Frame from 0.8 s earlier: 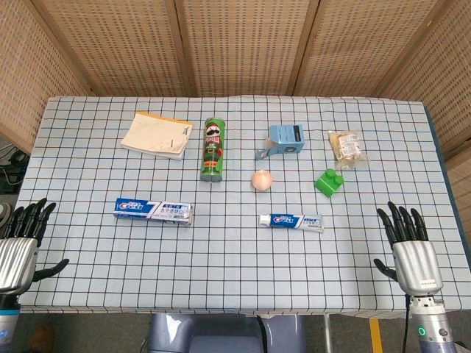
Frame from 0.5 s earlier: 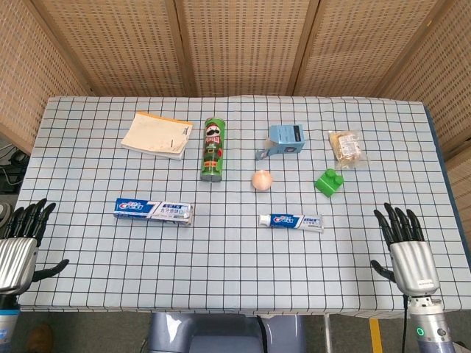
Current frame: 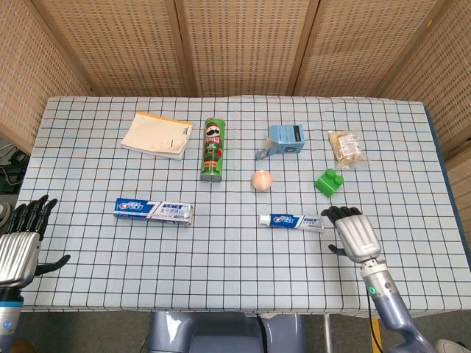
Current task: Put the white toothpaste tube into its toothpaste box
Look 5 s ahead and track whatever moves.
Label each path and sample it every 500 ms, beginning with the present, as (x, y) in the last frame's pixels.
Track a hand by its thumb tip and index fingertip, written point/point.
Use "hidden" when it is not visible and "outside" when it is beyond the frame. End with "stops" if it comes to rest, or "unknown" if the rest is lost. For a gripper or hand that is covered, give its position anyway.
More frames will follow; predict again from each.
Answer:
white and blue toothpaste tube: (291, 222) (291, 222) (291, 222) (293, 222) (293, 220) (294, 218) (299, 218) (308, 217) (309, 216) (299, 194) (278, 192)
blue and silver toothpaste box: (153, 212) (153, 212) (153, 212) (153, 212) (153, 212) (153, 212) (153, 212) (153, 212) (157, 208) (174, 195) (190, 197)
left robot hand: (69, 256)/(57, 199) (69, 254)/(57, 198) (70, 253)/(57, 198) (70, 253)/(57, 198) (77, 250)/(68, 195) (99, 232)/(102, 179) (137, 228)/(149, 194) (146, 224)/(153, 201) (151, 220)/(152, 199) (174, 210)/(171, 184) (192, 212)/(190, 185)
right robot hand: (330, 246)/(322, 214) (303, 236)/(297, 209) (296, 232)/(293, 210) (301, 231)/(298, 213) (303, 232)/(302, 215) (306, 231)/(305, 216) (312, 232)/(311, 216) (320, 231)/(319, 215) (322, 229)/(322, 214) (319, 207)/(315, 190) (298, 202)/(288, 183)

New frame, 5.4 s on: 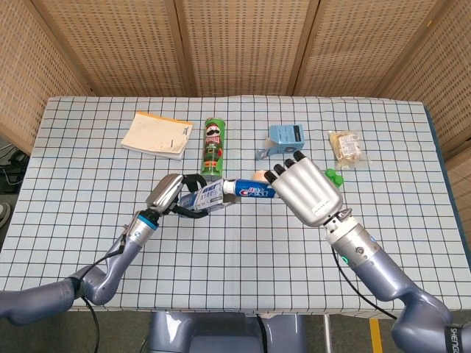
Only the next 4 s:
white and blue toothpaste tube: (261, 190) (257, 193) (249, 195) hidden hidden hidden hidden hidden hidden
blue and silver toothpaste box: (204, 198) (206, 198) (217, 202) (233, 206) (241, 206) (211, 200) (177, 209) (172, 218) (172, 221)
left robot hand: (207, 213)/(205, 186) (208, 213)/(207, 186) (218, 217)/(218, 190) (234, 221)/(230, 192) (242, 221)/(234, 190) (210, 216)/(205, 188) (176, 221)/(174, 198) (169, 227)/(171, 194) (169, 226)/(176, 176)
right robot hand: (281, 197)/(267, 176) (277, 200)/(264, 181) (263, 204)/(252, 188) (259, 197)/(239, 168) (277, 186)/(244, 134) (337, 181)/(315, 122) (362, 209)/(349, 161) (362, 227)/(351, 182) (364, 229)/(355, 183)

